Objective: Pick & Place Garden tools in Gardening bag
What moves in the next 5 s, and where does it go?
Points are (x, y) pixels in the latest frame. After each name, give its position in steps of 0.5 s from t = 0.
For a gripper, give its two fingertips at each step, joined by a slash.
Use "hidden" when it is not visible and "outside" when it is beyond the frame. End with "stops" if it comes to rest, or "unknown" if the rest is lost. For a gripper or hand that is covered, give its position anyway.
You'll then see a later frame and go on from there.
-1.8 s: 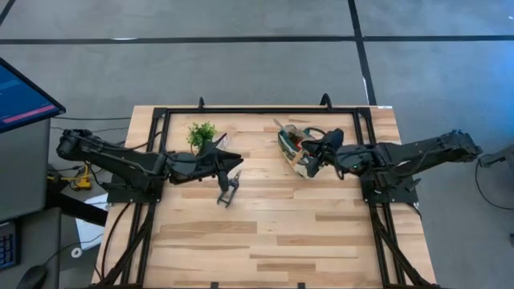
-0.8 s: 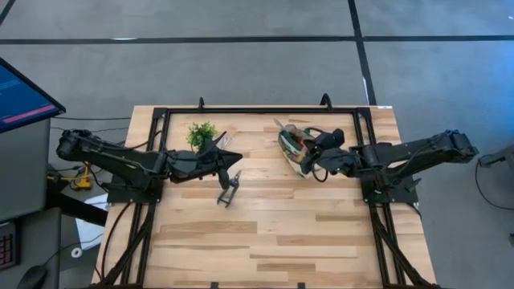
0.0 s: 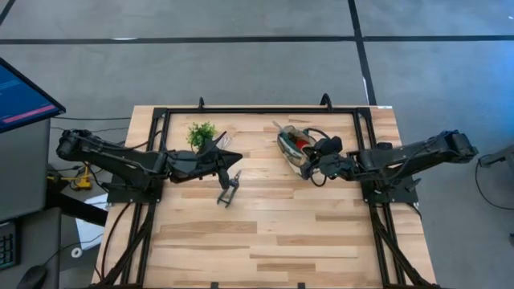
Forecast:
robot's right gripper: (303, 148)/(303, 148) (301, 152)/(301, 152) (297, 154)/(297, 154) (291, 155)/(291, 155) (292, 152)/(294, 149) (299, 146)/(306, 136) (316, 136)/(320, 129) (318, 142)/(319, 142) (318, 150)/(318, 150) (314, 155)/(314, 155) (324, 162)/(324, 162)

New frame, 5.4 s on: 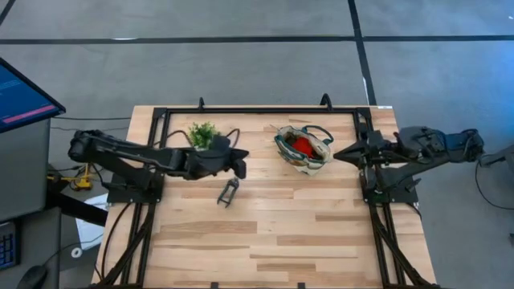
robot's left gripper: (248, 151)/(248, 151) (232, 157)/(232, 157) (223, 153)/(223, 153) (222, 159)/(222, 159) (215, 160)/(219, 161) (217, 158)/(222, 159) (215, 160)/(220, 161) (219, 162)/(224, 163) stops
robot's right gripper: (333, 156)/(333, 156) (330, 145)/(330, 145) (321, 145)/(321, 145) stops

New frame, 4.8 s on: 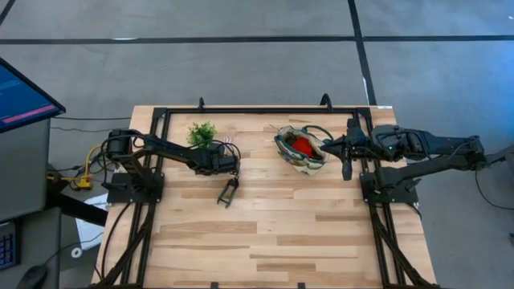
wooden-handled hand rake: (222, 151) (222, 151) (229, 147) (239, 137) (252, 125) (266, 123) (278, 122) stops
robot's left gripper: (221, 164)/(224, 165) (222, 165)/(225, 165) (225, 162)/(227, 162) (237, 147)/(240, 148) (248, 135)/(249, 137) (260, 134)/(262, 136) (271, 129)/(274, 132) stops
robot's right gripper: (321, 147)/(321, 147) (321, 147)/(321, 147) (321, 147)/(321, 147) (321, 147)/(321, 147) (318, 150)/(318, 150) (305, 146)/(305, 146) (302, 132)/(302, 132) (293, 128)/(293, 128) (283, 126)/(284, 119) (280, 115)/(282, 108) (281, 112)/(283, 106)

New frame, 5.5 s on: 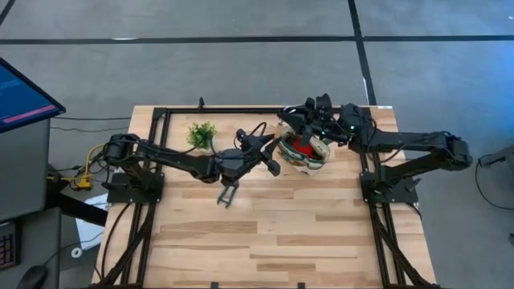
wooden-handled hand rake: (279, 126) (282, 125) (286, 123) (290, 121) (305, 124) (315, 137) (315, 153) (318, 157) (318, 154) (316, 155) (311, 160)
robot's left gripper: (276, 134)/(279, 136) (276, 134)/(278, 136) (277, 136)/(281, 139) (278, 136)/(282, 139) (273, 130)/(277, 134) (266, 127)/(275, 134) (265, 125)/(273, 132) stops
robot's right gripper: (279, 113)/(280, 109) (272, 115)/(273, 113) (279, 113)/(279, 113) (281, 112)/(281, 112) (300, 108)/(300, 108) (310, 134)/(310, 134) (310, 149)/(310, 149) (313, 154)/(313, 154) (314, 146)/(314, 146) (312, 149)/(312, 149) (306, 156)/(306, 156)

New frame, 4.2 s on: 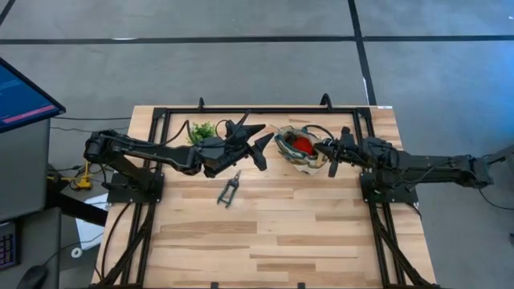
wooden-handled hand rake: (318, 153) (314, 158) (310, 161) stops
robot's left gripper: (265, 125)/(273, 132) (265, 123)/(272, 130) (265, 123)/(272, 130) (265, 123)/(272, 130) (265, 123)/(272, 130) (265, 123)/(272, 130) (265, 123)/(272, 130) (260, 129)/(267, 136) (250, 124)/(257, 132) (246, 118)/(252, 125) (246, 120)/(253, 127)
robot's right gripper: (314, 144)/(314, 144) (310, 152)/(310, 152) (307, 158)/(307, 158) (308, 159)/(308, 159) (307, 161)/(308, 157) (307, 164)/(310, 154) (323, 159)/(326, 149) (337, 150)/(339, 142) (347, 158)/(343, 149) stops

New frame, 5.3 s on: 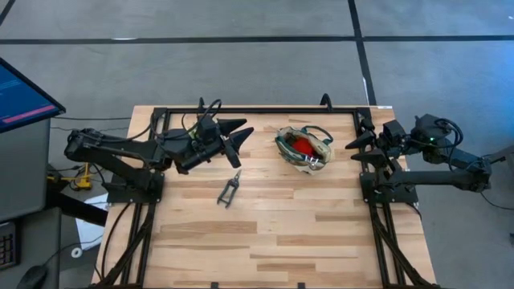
robot's left gripper: (246, 120)/(253, 127) (245, 128)/(250, 133) (245, 146)/(246, 147) (236, 157)/(237, 158) (228, 177)/(230, 178) (225, 192)/(229, 193) (247, 185)/(248, 185) (249, 181)/(249, 181) (226, 185)/(227, 185) (225, 186)/(230, 188) (224, 190)/(229, 192)

